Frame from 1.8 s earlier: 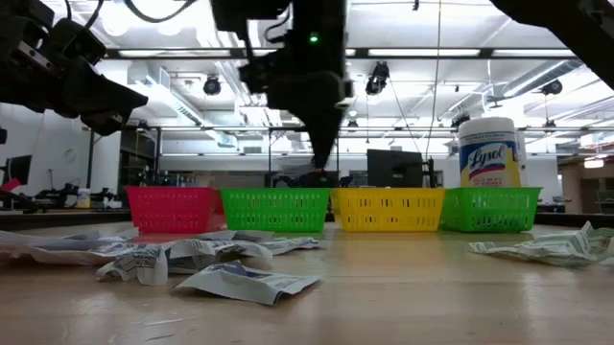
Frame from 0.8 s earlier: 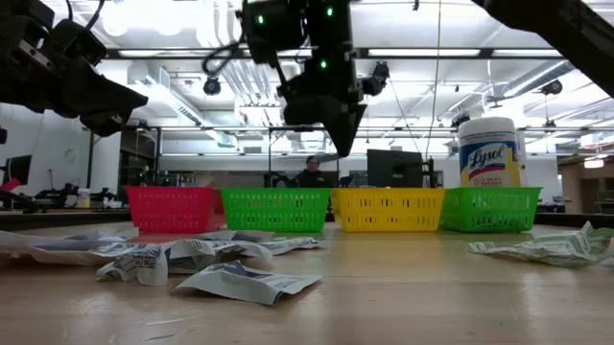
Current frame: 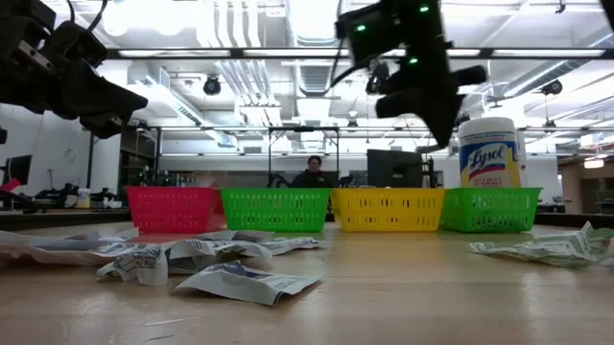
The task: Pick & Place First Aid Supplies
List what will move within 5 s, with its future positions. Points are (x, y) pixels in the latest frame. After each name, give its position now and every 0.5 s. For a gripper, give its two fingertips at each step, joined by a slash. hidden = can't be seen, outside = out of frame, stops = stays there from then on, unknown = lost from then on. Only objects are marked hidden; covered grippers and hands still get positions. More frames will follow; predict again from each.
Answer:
flat white first aid packet: (432, 149) (463, 184) (482, 207) (482, 214) (483, 220) hidden hidden hidden hidden hidden hidden
robot's right gripper: (444, 146)/(444, 146) (478, 181)/(478, 181) (486, 199)/(486, 199) (481, 199)/(482, 199) (482, 195)/(491, 193) (453, 144)/(460, 145) (413, 100)/(419, 105) (350, 50)/(352, 58) (316, 50)/(315, 57) (302, 120)/(300, 125) (303, 186)/(296, 185)

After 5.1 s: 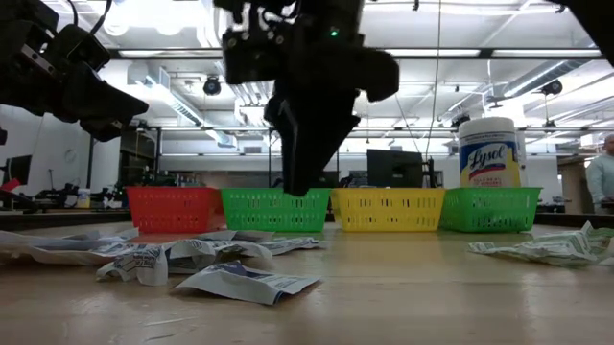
white and blue first aid packet: (300, 243) (300, 243) (300, 243) (300, 243) (300, 243) (300, 242) (299, 242) (312, 240) (320, 241) (321, 240) (324, 237)
white and blue first aid packet: (283, 246) (283, 246) (283, 246) (282, 246) (280, 246) (279, 245) (279, 245) (289, 245) (295, 245) stops
robot's right gripper: (298, 194)/(291, 192) (301, 211)/(295, 208) (307, 221)/(301, 218) (295, 229)/(290, 225) (305, 248)/(301, 245) (301, 243)/(298, 241) (300, 242)/(298, 241) (311, 239)/(311, 238) (310, 225)/(310, 225) (313, 228)/(311, 227) (319, 241)/(316, 239)

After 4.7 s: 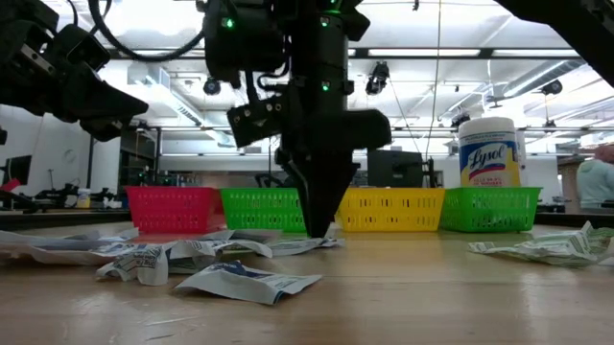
white and blue first aid packet: (321, 239) (325, 235) (334, 227) (363, 199) (384, 194) (370, 196) (387, 190) (436, 204) (485, 150) (540, 139) (492, 141)
white and blue first aid packet: (295, 246) (297, 244) (305, 239) (331, 224) (347, 228) (343, 241) stops
robot's right gripper: (318, 237)/(314, 234) (320, 241)/(319, 240) (344, 211)/(344, 211) (373, 175)/(373, 175) (391, 178)/(391, 178) (375, 178)/(375, 178) (383, 177)/(383, 177) (438, 182)/(438, 182) (491, 134)/(491, 134) (548, 126)/(548, 126) (504, 132)/(504, 132)

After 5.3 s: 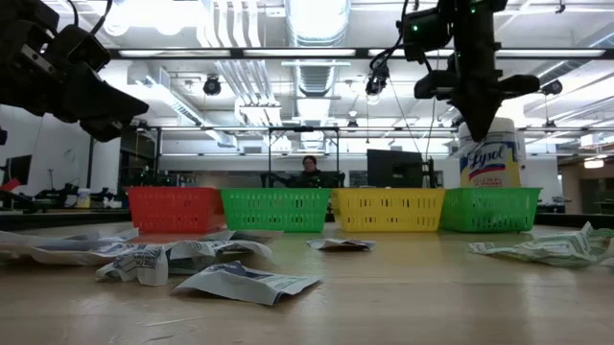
white and blue first aid packet: (470, 147) (470, 151) (477, 184) (482, 204) (482, 205) (482, 207) (482, 213) (482, 219) hidden hidden hidden
robot's right gripper: (477, 141)/(477, 141) (476, 146)/(476, 146) (491, 191)/(491, 190) (483, 196)/(483, 196) (482, 196)/(482, 196) (481, 196)/(482, 196) (475, 196)/(475, 196) (470, 196)/(480, 196) (479, 188)/(486, 189) (478, 158)/(484, 158) (463, 138)/(467, 139)

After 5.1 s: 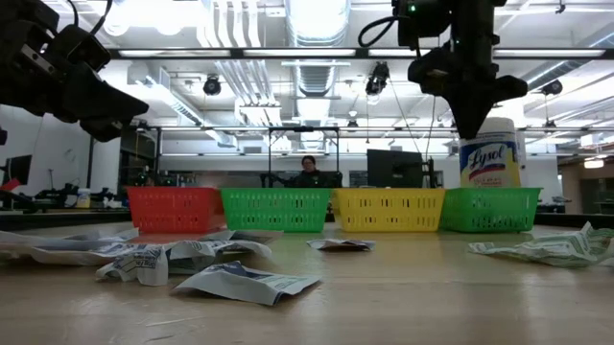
robot's right gripper: (464, 138)/(468, 139) (430, 120)/(433, 123) (357, 53)/(358, 59) (343, 136)/(343, 141) (327, 98)/(327, 104) (355, 107)/(354, 113) (361, 113)/(357, 126) (358, 149)/(353, 160) (358, 214)/(347, 217) (358, 250)/(346, 249) (355, 270)/(350, 268)

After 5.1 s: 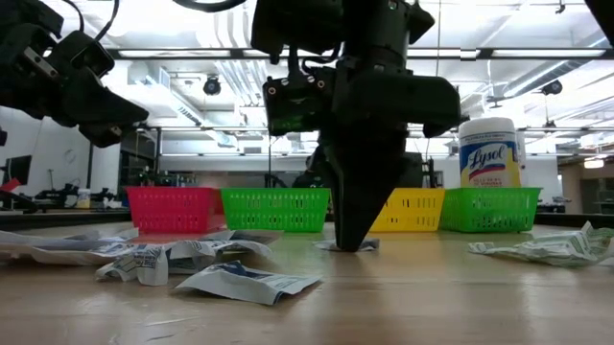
white and blue first aid packet: (347, 244) (344, 245) (350, 225) (402, 175) (446, 139) (466, 127) (485, 115) (481, 110) (470, 128) (461, 163) (462, 189)
robot's right gripper: (356, 279)/(352, 276) (346, 271)/(346, 271) (347, 233)/(347, 233) (398, 166)/(398, 166) (456, 161)/(456, 161) (498, 174)/(498, 174) (491, 121)/(491, 121) (477, 111)/(477, 111) (470, 130)/(470, 130) (460, 168)/(460, 168) (460, 191)/(460, 191)

